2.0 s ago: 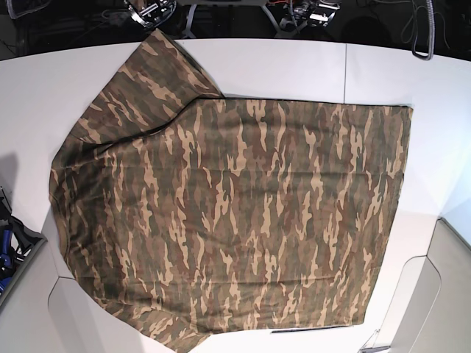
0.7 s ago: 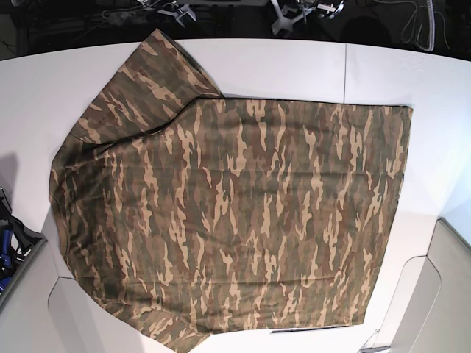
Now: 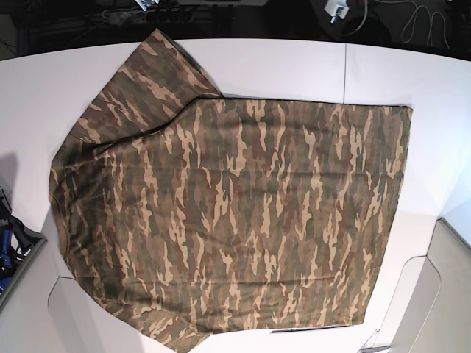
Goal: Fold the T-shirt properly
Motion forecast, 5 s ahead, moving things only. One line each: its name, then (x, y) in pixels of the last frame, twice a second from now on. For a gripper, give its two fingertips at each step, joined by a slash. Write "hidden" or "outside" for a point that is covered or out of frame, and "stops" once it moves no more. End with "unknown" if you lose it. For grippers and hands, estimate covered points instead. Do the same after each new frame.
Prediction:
camouflage T-shirt: (223, 203) (223, 203) (223, 203) (223, 203) (223, 203) (223, 203) (223, 203) (223, 203) (223, 204) (221, 218) (221, 249)
robot's left gripper: outside (358, 6)/(352, 6) (413, 42)/(408, 43) (423, 55)/(409, 56) (439, 85)/(423, 84) (443, 102)/(423, 102) (429, 109)/(411, 112) (395, 111)/(378, 111) (381, 109)/(379, 109) (389, 150)/(388, 150) (401, 203)/(399, 202)
robot's right gripper: outside outside (128, 47)/(107, 57) (108, 65)/(88, 68) (139, 69)/(122, 70) (152, 72)/(136, 72) (152, 72)/(136, 72) (152, 72)/(136, 72) (145, 82)/(144, 82) (92, 154)/(91, 154) (82, 224)/(82, 223)

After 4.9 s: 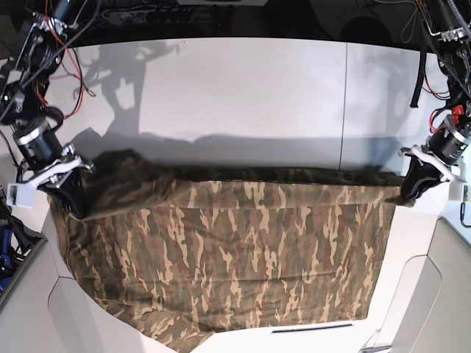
camouflage T-shirt: (221, 248) (222, 252) (222, 251) (222, 251) (222, 251) (222, 251) (222, 248) (218, 236) (215, 221) (215, 197) (214, 173)
robot's left gripper: (403, 198)/(402, 197) (379, 220)/(377, 220) (390, 219)/(375, 218) (409, 194)/(399, 198) (398, 178)/(384, 183) (383, 195)/(366, 200) (374, 202)/(373, 203) (373, 216)/(372, 216) (369, 182)/(368, 181) (396, 150)/(394, 150) (390, 125)/(389, 125)
robot's right gripper: (82, 212)/(82, 212) (97, 252)/(97, 252) (119, 247)/(100, 243) (62, 214)/(48, 205) (52, 190)/(38, 179) (66, 193)/(54, 181) (71, 199)/(69, 197) (65, 200)/(63, 199) (61, 153)/(59, 153) (56, 120)/(54, 120) (51, 96)/(49, 95)

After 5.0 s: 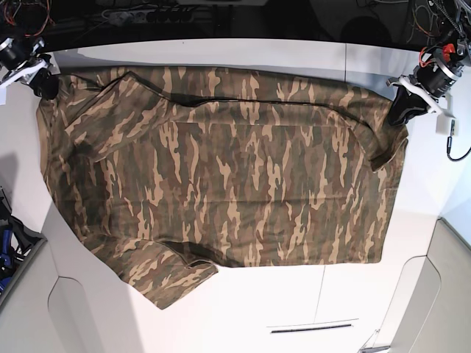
camouflage T-shirt: (214, 173) (213, 165) (213, 161) (213, 160) (213, 160) (213, 160) (213, 160) (213, 160) (213, 160) (214, 160) (215, 154)
robot's left gripper: (390, 125)/(389, 125) (393, 110)/(392, 110) (394, 104)/(383, 102) (440, 136)/(429, 135) (433, 175)/(421, 174) (407, 199)/(395, 198) (404, 214)/(395, 217) (391, 214)/(379, 219) (378, 223)/(365, 226) (368, 232)/(366, 232) (368, 235)/(367, 235)
robot's right gripper: (51, 96)/(49, 95) (44, 91)/(42, 90) (44, 96)/(35, 93) outside (5, 223)/outside (52, 236)/(41, 232) (52, 221)/(43, 215) (75, 224)/(58, 216) (96, 227)/(79, 220) (91, 219)/(90, 219) (79, 223)/(78, 223)

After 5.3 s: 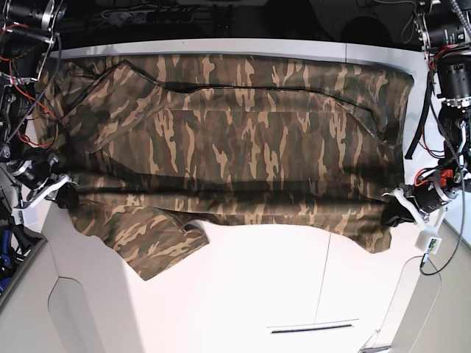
camouflage T-shirt: (216, 149) (212, 136) (208, 123) (205, 113) (205, 113) (205, 112) (207, 109) (210, 104) (210, 100) stops
robot's left gripper: (382, 225)/(380, 225) (393, 192)/(392, 191) (389, 153)/(388, 153) (377, 142)/(376, 142) (377, 142)/(376, 142) (376, 142)/(375, 141) (376, 142)/(375, 141) (383, 146)/(382, 145) (382, 128)/(381, 127) (387, 125)/(375, 118) (386, 128)/(365, 118)
robot's right gripper: (74, 207)/(73, 206) (58, 179)/(57, 179) (49, 139)/(48, 138) (53, 142)/(40, 138) (64, 185)/(50, 181) (125, 187)/(110, 185) (127, 182)/(126, 182) (88, 143)/(87, 143) (76, 108)/(76, 108) (60, 127)/(42, 127) (65, 111)/(65, 111)

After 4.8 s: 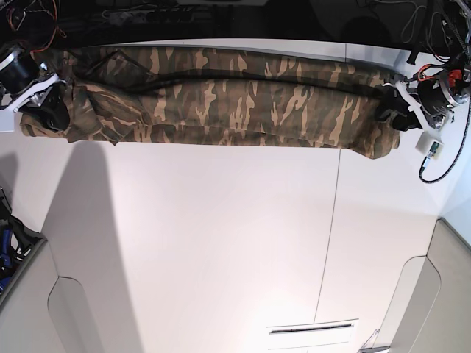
camouflage T-shirt: (210, 99) (210, 99) (210, 99) (210, 99) (209, 99) (205, 100) (202, 104) (169, 101) (159, 100) (150, 99) (151, 100)
robot's left gripper: (391, 129)/(372, 119) (394, 125)/(372, 118) (412, 124)/(390, 121) (403, 113)/(382, 112) (377, 108)/(366, 106) (365, 112)/(363, 111) (360, 129)/(358, 127) (280, 117)/(278, 114) (197, 111)/(195, 108) (165, 99)/(149, 79) (159, 106)/(143, 84)
robot's right gripper: (63, 127)/(58, 127) (63, 99)/(63, 99) (65, 102)/(65, 102) (66, 103)/(66, 103) (66, 103)/(66, 103) (71, 105)/(71, 105) (68, 123)/(60, 122) (60, 125)/(52, 123) (19, 123)/(5, 118) (25, 108)/(8, 100) (58, 111)/(41, 106)

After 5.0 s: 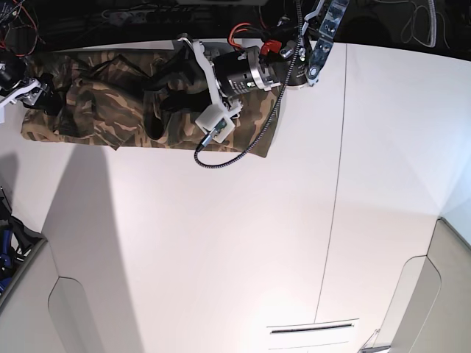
camouflage T-shirt: (151, 100) (152, 101) (120, 115) (139, 115) (158, 114) (169, 114) stops
robot's left gripper: (159, 106)/(143, 84) (160, 109)/(144, 85) (237, 128)/(217, 111) (246, 108)/(227, 97) (244, 109)/(225, 98) (244, 108)/(225, 97) (274, 135)/(253, 122) (271, 125)/(250, 111) (267, 126)/(246, 112) (204, 96)/(191, 81) (177, 73)/(170, 65)
robot's right gripper: (58, 111)/(41, 106) (51, 113)/(50, 113) (19, 155)/(18, 155) (57, 192)/(55, 192) (175, 138)/(173, 139) (260, 90)/(243, 107) (214, 141)/(197, 155) (172, 127)/(171, 127) (177, 112)/(176, 112) (168, 173)/(167, 173) (159, 164)/(158, 164)

